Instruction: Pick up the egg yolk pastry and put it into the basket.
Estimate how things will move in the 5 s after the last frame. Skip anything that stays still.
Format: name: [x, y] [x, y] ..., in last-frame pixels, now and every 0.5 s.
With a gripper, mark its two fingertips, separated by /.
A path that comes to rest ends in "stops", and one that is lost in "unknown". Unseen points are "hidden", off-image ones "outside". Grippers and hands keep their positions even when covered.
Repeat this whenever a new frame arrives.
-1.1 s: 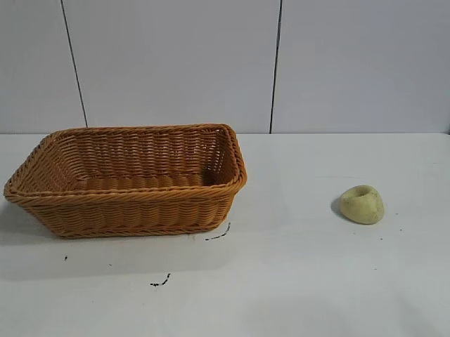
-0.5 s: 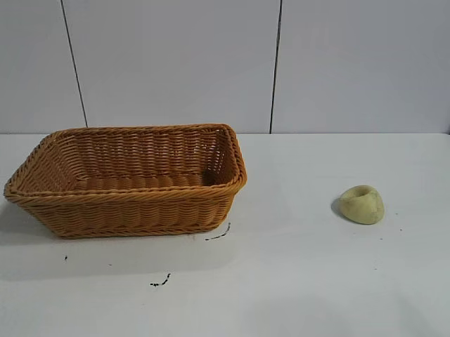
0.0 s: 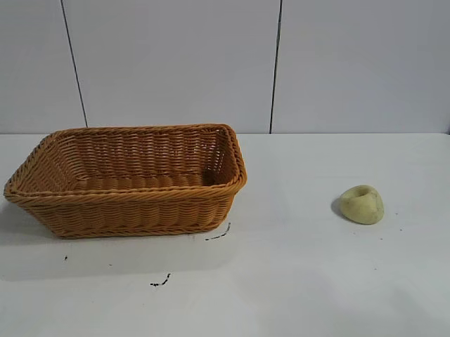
pale yellow egg yolk pastry: [361, 204] [361, 204] [361, 204] [361, 204] [361, 204] [366, 173] [372, 136] [327, 94] [247, 59] [155, 141] [154, 182]
black robot gripper: outside outside outside [341, 166]/[402, 162] [336, 206]/[395, 200] [347, 182]/[393, 174] [361, 145]/[392, 133] [320, 104]/[345, 88] [240, 69]/[263, 52] [148, 150]/[169, 137] [127, 162]/[183, 144]

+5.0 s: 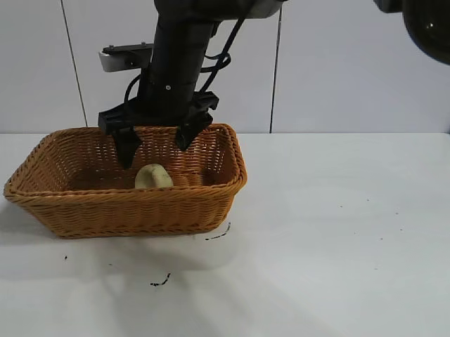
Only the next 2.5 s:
black robot gripper: [127, 168]/[182, 150] [208, 117]/[266, 106] [327, 95]/[384, 90] [369, 89]/[430, 86] outside outside

